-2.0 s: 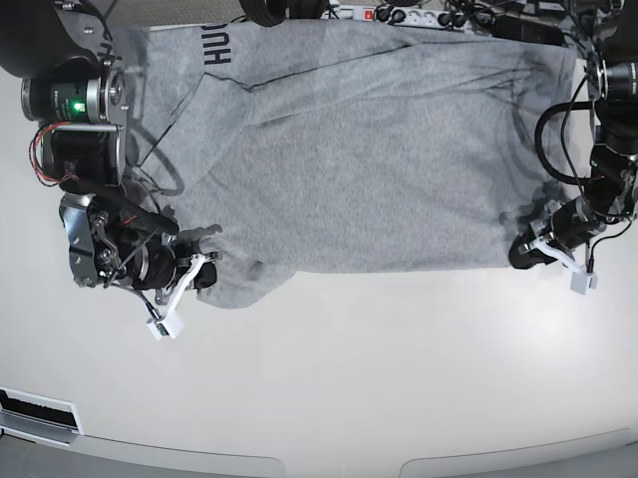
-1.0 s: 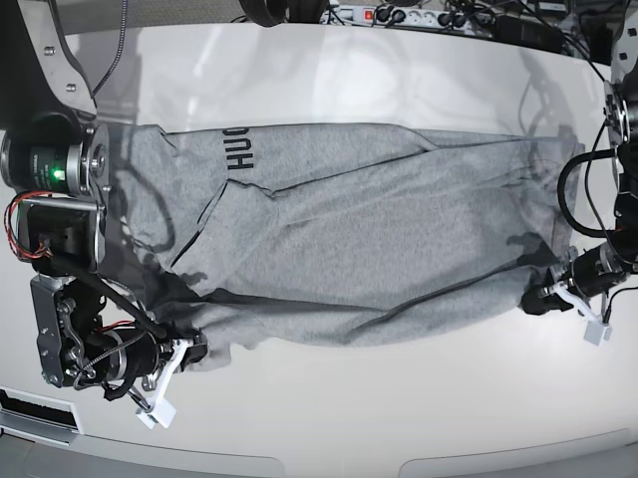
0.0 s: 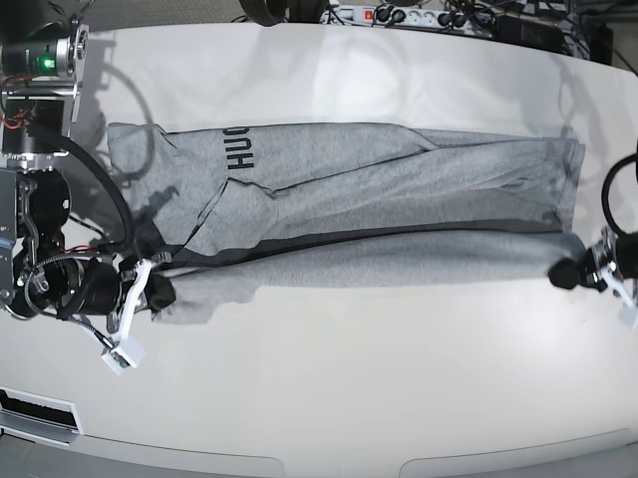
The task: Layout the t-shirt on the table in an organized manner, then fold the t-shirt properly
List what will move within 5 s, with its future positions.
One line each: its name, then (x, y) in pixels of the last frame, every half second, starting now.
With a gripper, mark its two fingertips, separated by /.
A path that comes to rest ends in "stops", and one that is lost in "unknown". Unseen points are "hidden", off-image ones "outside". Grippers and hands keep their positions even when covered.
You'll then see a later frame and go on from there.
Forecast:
grey printed t-shirt: (335, 209) (335, 200) (335, 197) (335, 194) (335, 194) (335, 194) (335, 194) (335, 194) (335, 194) (350, 195) (358, 196)
robot's left gripper: (560, 286)/(559, 287) (552, 231)/(551, 231) (552, 228)/(551, 229) (573, 226)/(572, 227) (582, 225)/(570, 235) (611, 247)/(603, 261) (636, 195)/(622, 207) (609, 196)/(597, 209) (541, 210)/(526, 217) (544, 221)/(541, 221) (547, 234)/(545, 234)
robot's right gripper: (177, 299)/(175, 300) (182, 255)/(180, 256) (180, 235)/(178, 237) (175, 239)/(173, 240) (159, 255)/(140, 266) (188, 266)/(187, 267) (192, 211)/(191, 212) (191, 206)/(190, 207) (191, 206)/(190, 206) (191, 206)/(190, 206) (198, 223)/(197, 223)

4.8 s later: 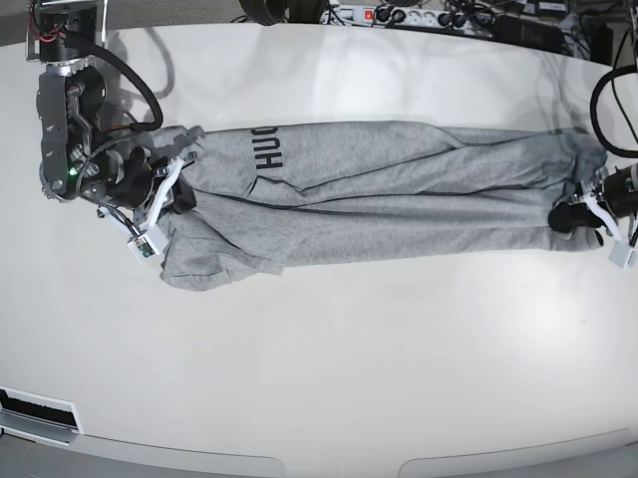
grey printed t-shirt: (361, 196) (352, 196) (326, 198) (299, 199) (295, 197) (295, 196) (295, 196) (289, 198) (265, 205) (225, 225) (303, 226)
robot's left gripper: (563, 231)/(560, 231) (529, 228)/(528, 228) (453, 260)/(452, 259) (395, 258)/(387, 257) (410, 296)/(410, 296) (530, 291)/(530, 291) (548, 250)/(548, 250) (548, 252)/(548, 252) (548, 251)/(548, 251) (548, 251)/(548, 251) (549, 259)/(549, 259)
robot's right gripper: (199, 211)/(198, 212) (198, 221)/(197, 221) (198, 220)/(197, 221) (198, 214)/(197, 215) (199, 214)/(198, 215) (176, 265)/(139, 269) (176, 214)/(156, 208) (214, 212)/(206, 210) (174, 238)/(170, 239) (233, 241)/(228, 245) (408, 216)/(360, 274)

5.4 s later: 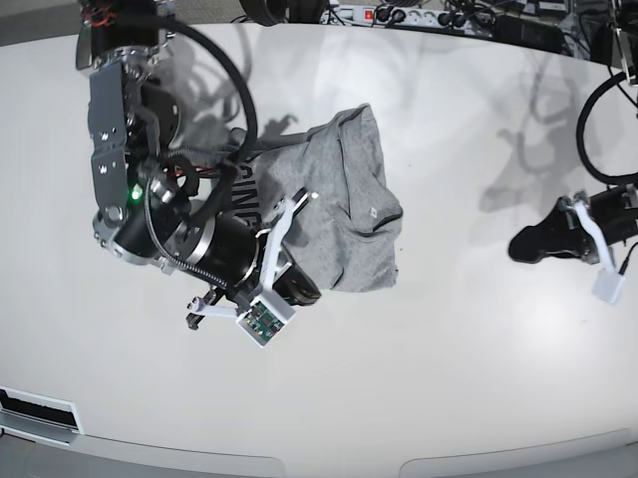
robot's left gripper: (517, 260)/(517, 260) (366, 165)/(366, 165) (319, 132)/(319, 132) (373, 234)/(373, 234) (397, 279)/(397, 279) (453, 314)/(452, 313) (461, 190)/(461, 190) (487, 36)/(487, 35) outside outside outside
robot's right gripper: (325, 294)/(324, 295) (280, 309)/(279, 310) (272, 268)/(271, 269) (248, 214)/(247, 214) (259, 162)/(258, 163) (241, 242)/(240, 243) (217, 148)/(216, 149) (167, 17)/(166, 18) outside outside outside

